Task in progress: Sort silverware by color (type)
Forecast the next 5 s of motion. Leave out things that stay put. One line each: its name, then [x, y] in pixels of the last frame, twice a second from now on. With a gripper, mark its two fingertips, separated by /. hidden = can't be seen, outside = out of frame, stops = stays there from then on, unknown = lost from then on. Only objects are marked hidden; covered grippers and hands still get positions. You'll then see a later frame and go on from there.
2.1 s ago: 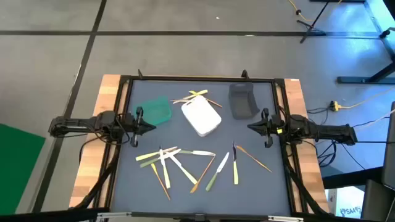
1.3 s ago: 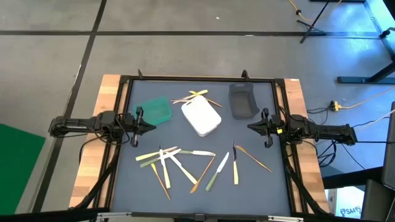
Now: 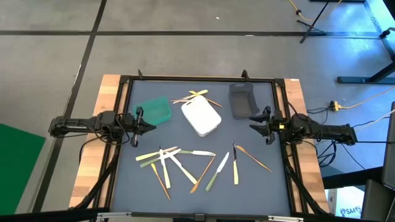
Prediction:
robot's right gripper: [250, 125]/[249, 118] [258, 125]/[255, 113] [261, 119]/[258, 107] [249, 131]/[252, 122] [249, 149]/[254, 138] [256, 160]/[263, 150] [259, 165]/[265, 155] stops

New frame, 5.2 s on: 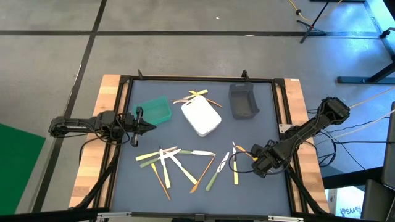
wooden knife: [253, 158] [253, 158] [253, 158] [253, 158] [253, 159] [250, 157] [248, 151] [249, 128] [253, 110] [252, 106] [250, 104]
robot's right gripper: [259, 166]/[264, 157] [258, 164]/[262, 157] [259, 166]/[263, 159] [259, 165]/[261, 161] [259, 164]/[259, 164] [256, 166]/[256, 166] [253, 160]/[253, 160] [256, 133]/[256, 133] [259, 115]/[259, 115] [258, 112]/[258, 112] [252, 109]/[252, 109]

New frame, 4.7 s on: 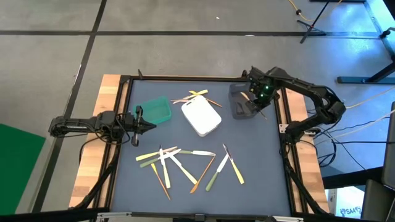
wooden knife: [252, 105] [248, 103] [244, 103] stops
robot's left gripper: [156, 126]/[156, 126] [156, 125]/[156, 125] [156, 125]/[156, 125] [156, 125]/[156, 125] [156, 125]/[156, 125] [155, 120]/[155, 122] [149, 108]/[149, 113] [167, 110]/[168, 114] [177, 142]/[180, 144] [169, 174]/[174, 174] [165, 180]/[170, 180]
robot's right gripper: [257, 111]/[257, 111] [252, 109]/[252, 109] [251, 109]/[251, 109] [250, 109]/[250, 109] [249, 110]/[251, 109] [249, 111]/[252, 109] [248, 96]/[251, 95] [240, 84]/[242, 82] [227, 102]/[228, 98] [225, 130]/[225, 125] [222, 143]/[221, 138]

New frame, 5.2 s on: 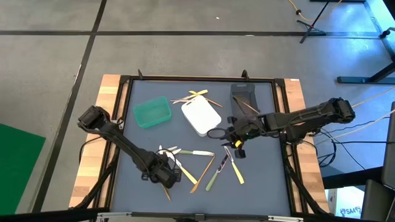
yellow-handled knife: [165, 168] [165, 168] [165, 168] [164, 168] [165, 168] [165, 168] [164, 164] [158, 149] [149, 126] [149, 119] [147, 113]
robot's left gripper: [165, 180]/[170, 180] [166, 178]/[171, 178] [166, 179]/[170, 179] [164, 180]/[169, 180] [165, 180]/[168, 180] [166, 179]/[169, 179] [165, 177]/[168, 178] [153, 157]/[156, 157] [144, 136]/[146, 137] [140, 125]/[143, 127] [138, 121]/[140, 123]

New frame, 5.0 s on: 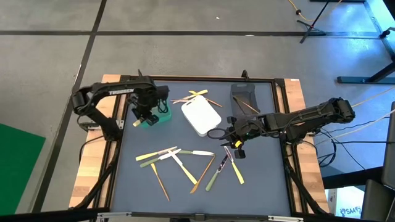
robot's left gripper: [138, 121]/[140, 123] [137, 118]/[139, 120] [139, 117]/[141, 119] [139, 117]/[142, 120] [139, 116]/[143, 121] [138, 116]/[143, 121] [138, 116]/[143, 121] [137, 116]/[142, 121] [138, 113]/[142, 118] [163, 104]/[168, 109] [182, 109]/[186, 116]
robot's right gripper: [221, 145]/[220, 140] [220, 145]/[220, 140] [220, 145]/[220, 140] [220, 145]/[220, 140] [220, 145]/[220, 140] [220, 145]/[220, 140] [220, 145]/[220, 140] [220, 145]/[220, 140] [220, 145]/[220, 140] [220, 146]/[220, 140] [230, 154]/[231, 148]

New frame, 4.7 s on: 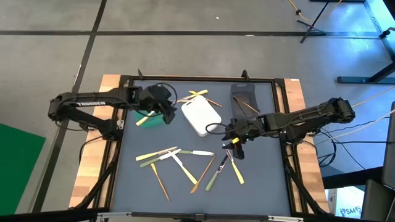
yellow-handled knife: [234, 165] [234, 165] [234, 165] [234, 165] [234, 165] [234, 165] [233, 164] [232, 163] [231, 157] [231, 141] [221, 117]
robot's left gripper: [173, 104]/[177, 109] [184, 114]/[188, 120] [190, 118]/[193, 124] [191, 119]/[194, 125] [191, 120]/[194, 126] [191, 120]/[194, 126] [191, 120]/[194, 126] [191, 120]/[194, 126] [191, 120]/[194, 126] [191, 123]/[192, 131] [195, 122]/[197, 130]
robot's right gripper: [222, 148]/[222, 141] [234, 159]/[235, 153] [238, 170]/[241, 164] [239, 175]/[243, 169] [236, 178]/[239, 172] [236, 178]/[239, 172] [237, 176]/[239, 174] [237, 176]/[239, 174] [240, 170]/[242, 168] [235, 151]/[236, 149] [221, 127]/[223, 125]

